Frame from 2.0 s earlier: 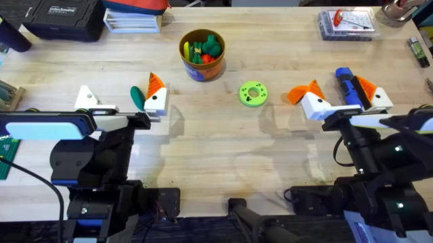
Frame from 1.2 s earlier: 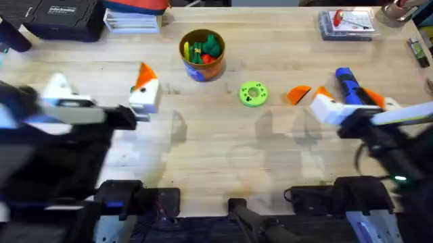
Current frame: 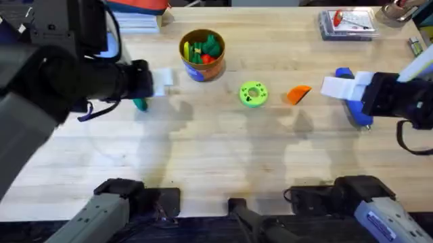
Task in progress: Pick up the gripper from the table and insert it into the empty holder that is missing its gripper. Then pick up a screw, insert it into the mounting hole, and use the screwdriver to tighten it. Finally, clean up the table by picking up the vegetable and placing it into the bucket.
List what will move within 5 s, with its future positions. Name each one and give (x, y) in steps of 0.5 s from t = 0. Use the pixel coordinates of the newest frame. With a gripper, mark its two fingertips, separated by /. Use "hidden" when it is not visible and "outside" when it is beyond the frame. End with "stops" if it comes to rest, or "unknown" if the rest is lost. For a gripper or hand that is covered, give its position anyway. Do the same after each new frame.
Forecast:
left gripper: (112, 41)/(160, 66) (160, 42)/(225, 66) (167, 39)/(237, 67) (170, 73)/(231, 101) (164, 86)/(222, 110) (175, 90)/(229, 122) (176, 90)/(230, 124) (190, 99)/(237, 143) stops
right gripper: (326, 88)/(348, 90) (326, 88)/(348, 90) (326, 88)/(348, 90) (326, 88)/(348, 90) (326, 88)/(348, 90) (326, 88)/(348, 90) (326, 88)/(348, 90) (326, 88)/(348, 90) (315, 93)/(339, 90) (297, 96)/(320, 86) (285, 102)/(308, 87)

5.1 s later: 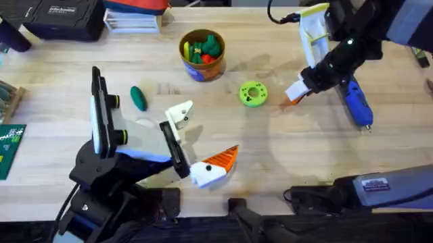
orange gripper finger: (298, 95) (298, 95) (308, 80) (324, 58) (294, 75) (236, 102) (211, 108) (201, 106) (192, 105) (188, 106) (185, 108)
left gripper: (192, 101)/(238, 144) (192, 101)/(238, 144) (192, 101)/(238, 144) (192, 101)/(238, 144) (192, 101)/(238, 144) (192, 101)/(238, 144) (191, 100)/(238, 143) (188, 98)/(236, 138) (183, 96)/(233, 132) stops
right gripper: (284, 104)/(306, 88) (286, 103)/(302, 91) (302, 83)/(310, 80) (321, 57)/(326, 61) (293, 73)/(296, 80) (239, 100)/(243, 108) (217, 104)/(222, 112) (207, 101)/(212, 110) (199, 99)/(204, 109) (193, 101)/(198, 111) (189, 103)/(194, 113)

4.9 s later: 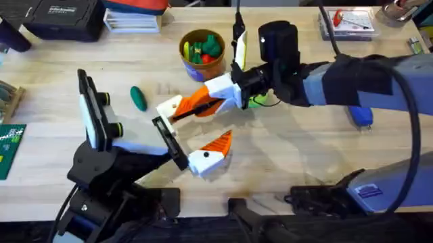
orange gripper finger: (185, 108) (185, 108) (185, 108) (186, 108) (191, 110) (196, 113) (195, 113) (195, 113) (192, 113) (189, 111) (186, 109)
left gripper: (181, 95)/(231, 130) (181, 95)/(231, 129) (181, 95)/(231, 128) (191, 97)/(232, 129) (210, 102)/(235, 136) (216, 107)/(238, 144) (216, 108)/(238, 144) (215, 108)/(238, 144) (213, 106)/(237, 142) (210, 103)/(235, 136) (206, 99)/(233, 132)
right gripper: (189, 103)/(194, 113) (186, 102)/(192, 113) (183, 101)/(189, 112) (181, 99)/(189, 112) (184, 95)/(195, 110) (188, 95)/(202, 107) (194, 101)/(204, 112) (200, 107)/(205, 117) (198, 108)/(204, 118) (191, 105)/(197, 114) (189, 102)/(194, 112)

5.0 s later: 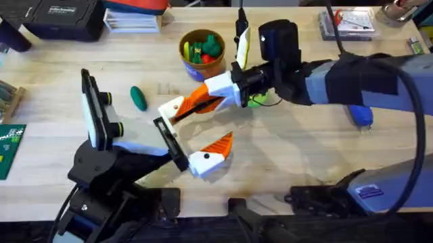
orange gripper finger: (186, 109) (190, 111) (193, 113) stops
left gripper: (206, 99)/(233, 132) (211, 105)/(236, 137) (214, 107)/(237, 141) stops
right gripper: (189, 102)/(194, 112) (188, 103)/(196, 112) (191, 90)/(201, 104) (200, 66)/(212, 85) (216, 67)/(229, 77) (227, 86)/(241, 85) (236, 100)/(250, 92) (238, 104)/(253, 94) (239, 104)/(254, 94) (241, 104)/(254, 95) (245, 101)/(250, 97)

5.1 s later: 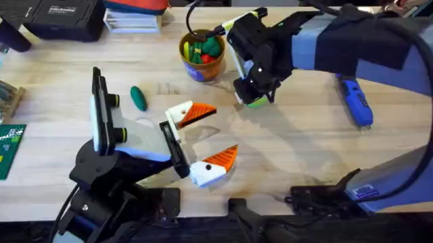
left gripper: (216, 109)/(238, 144) (216, 109)/(238, 144) (218, 111)/(239, 146) (221, 115)/(240, 153) stops
right gripper: (246, 101)/(250, 98) (245, 88)/(248, 86) (231, 89)/(234, 87) (199, 109)/(203, 107) (189, 116)/(192, 114) (188, 117)/(191, 115) (188, 117)/(191, 115) (187, 117)/(190, 115) (183, 122)/(190, 114) (173, 133)/(187, 111) (204, 124)/(222, 104)

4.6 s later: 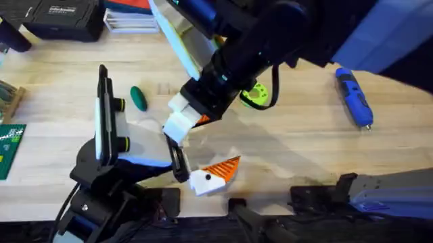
orange gripper finger: (201, 118) (201, 118) (202, 121) (206, 129) (210, 135) stops
small black screw: hidden hidden (190, 119) (193, 128) (195, 135) stops
blue electric screwdriver: (354, 98) (354, 98) (354, 98) (354, 98) (354, 98) (354, 98) (354, 98) (354, 98) (354, 98) (356, 95) (375, 79)
left gripper: (222, 117)/(240, 155) (222, 117)/(240, 156) (224, 120)/(239, 153) (227, 129)/(234, 143) (231, 134)/(231, 135) stops
right gripper: (171, 135)/(186, 111) (212, 122)/(231, 102) (247, 127)/(263, 108) (263, 144)/(271, 118) (280, 120)/(293, 99) (320, 90)/(341, 81) (336, 87)/(361, 79) (332, 90)/(357, 81) (336, 87)/(354, 82) (342, 83)/(357, 80) (362, 67)/(378, 69)

